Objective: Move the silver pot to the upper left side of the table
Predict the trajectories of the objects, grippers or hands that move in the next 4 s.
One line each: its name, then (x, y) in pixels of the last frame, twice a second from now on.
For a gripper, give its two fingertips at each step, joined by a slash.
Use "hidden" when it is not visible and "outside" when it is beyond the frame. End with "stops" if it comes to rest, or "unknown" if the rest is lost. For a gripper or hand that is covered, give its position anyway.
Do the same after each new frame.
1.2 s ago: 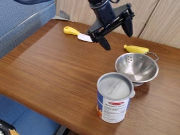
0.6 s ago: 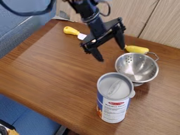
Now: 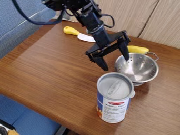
silver metal colander pot: (137, 69) (138, 66) (139, 63) (133, 57) (121, 47) (90, 39) (82, 44) (79, 47) (78, 47)
black robot gripper: (107, 70)/(127, 60) (114, 71)/(125, 67) (118, 71)/(123, 69) (112, 65)/(117, 62) (100, 55)/(105, 52) (75, 49)/(79, 45) (70, 54)/(73, 50) (67, 60)/(73, 53) (63, 63)/(76, 51)

